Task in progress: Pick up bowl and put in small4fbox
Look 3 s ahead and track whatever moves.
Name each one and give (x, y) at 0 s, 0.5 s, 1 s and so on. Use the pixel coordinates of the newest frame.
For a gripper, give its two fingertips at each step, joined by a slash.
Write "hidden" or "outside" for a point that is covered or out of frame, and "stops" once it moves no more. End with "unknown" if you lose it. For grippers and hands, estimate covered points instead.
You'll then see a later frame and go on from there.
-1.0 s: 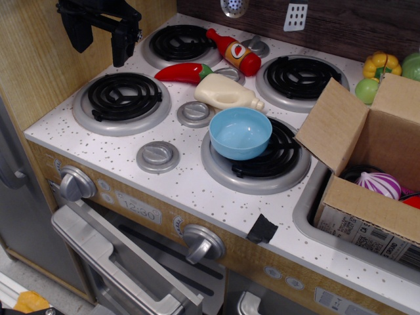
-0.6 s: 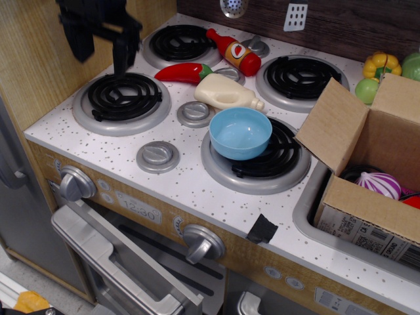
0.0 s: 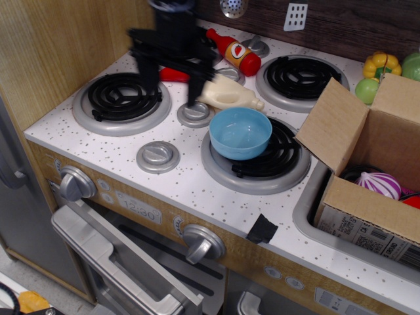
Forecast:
light blue bowl: (240, 133) (240, 133) (240, 133) (244, 121) (220, 112) (236, 79) (303, 83)
black robot gripper: (150, 94)/(191, 106) (173, 109)/(214, 120) (187, 132)/(227, 139) (213, 123)/(228, 126) (184, 114)/(196, 116) (195, 85)/(207, 85) (257, 93)/(270, 93)

